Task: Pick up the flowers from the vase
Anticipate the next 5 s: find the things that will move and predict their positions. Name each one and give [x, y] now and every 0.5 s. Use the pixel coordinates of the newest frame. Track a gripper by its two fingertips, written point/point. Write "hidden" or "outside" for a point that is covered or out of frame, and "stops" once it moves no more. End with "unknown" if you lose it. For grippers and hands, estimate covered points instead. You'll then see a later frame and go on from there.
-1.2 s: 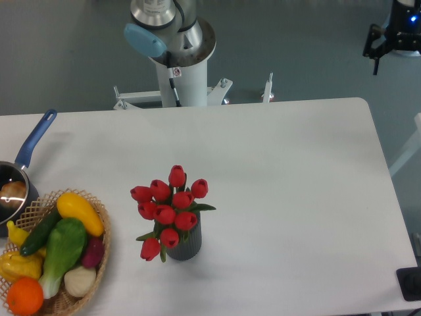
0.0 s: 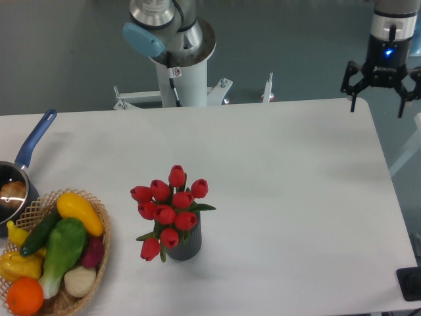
gripper: [396, 116]/[353, 111] [361, 139]/[318, 131] [310, 170]/[269, 154] [269, 187]/[232, 165] [236, 196]/[203, 171] [221, 203]/[189, 176] [210, 211]/[180, 183] [202, 217]/[173, 188] [194, 222]/[165, 192] [189, 222]/[163, 195] [180, 220]/[166, 204]

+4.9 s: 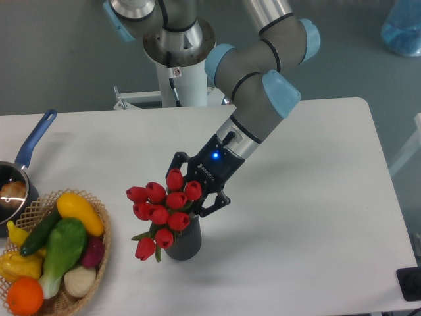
red tulip bouquet: [165, 215] [170, 216] [169, 218] [167, 212] [164, 203] [163, 191] [171, 175] [181, 155] [186, 134] [213, 116] [282, 109]
gripper: [181, 220]/[165, 203] [185, 219]/[171, 205] [184, 217]/[170, 202] [179, 213]/[168, 201] [177, 202]/[165, 189] [175, 190]/[163, 177] [182, 181]/[169, 167] [191, 165]/[177, 151] [197, 141]/[182, 127] [210, 123]/[194, 110] [298, 108]/[279, 98]

